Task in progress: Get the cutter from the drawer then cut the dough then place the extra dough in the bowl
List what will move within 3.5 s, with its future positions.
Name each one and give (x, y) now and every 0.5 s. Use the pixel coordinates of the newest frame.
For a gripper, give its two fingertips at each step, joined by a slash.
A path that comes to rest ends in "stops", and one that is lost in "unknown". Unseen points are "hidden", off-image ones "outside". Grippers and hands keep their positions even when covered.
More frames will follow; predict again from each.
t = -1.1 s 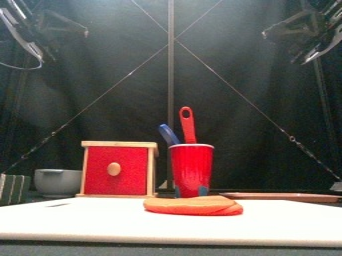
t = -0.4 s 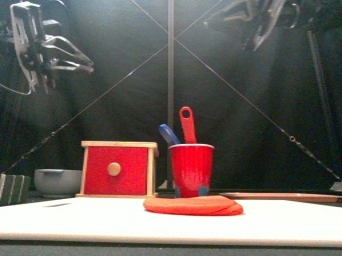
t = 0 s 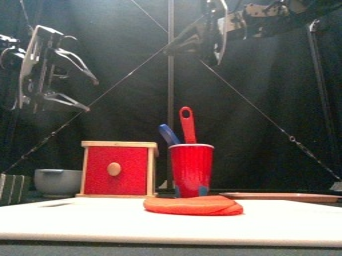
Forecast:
red drawer with wooden knob: (116, 171) (116, 171) (116, 171) (116, 171) (116, 171) (115, 171) (110, 169) (107, 168)
left gripper: (97, 83)/(88, 110) (106, 118)/(90, 141) (122, 141)/(103, 162) (125, 157)/(104, 176) (125, 167)/(109, 180) (122, 168)/(109, 178) (117, 165)/(104, 177) (115, 163)/(101, 177)
right gripper: (165, 51)/(166, 54) (138, 101)/(141, 103) (123, 137)/(127, 139) (126, 141)/(129, 142) stops

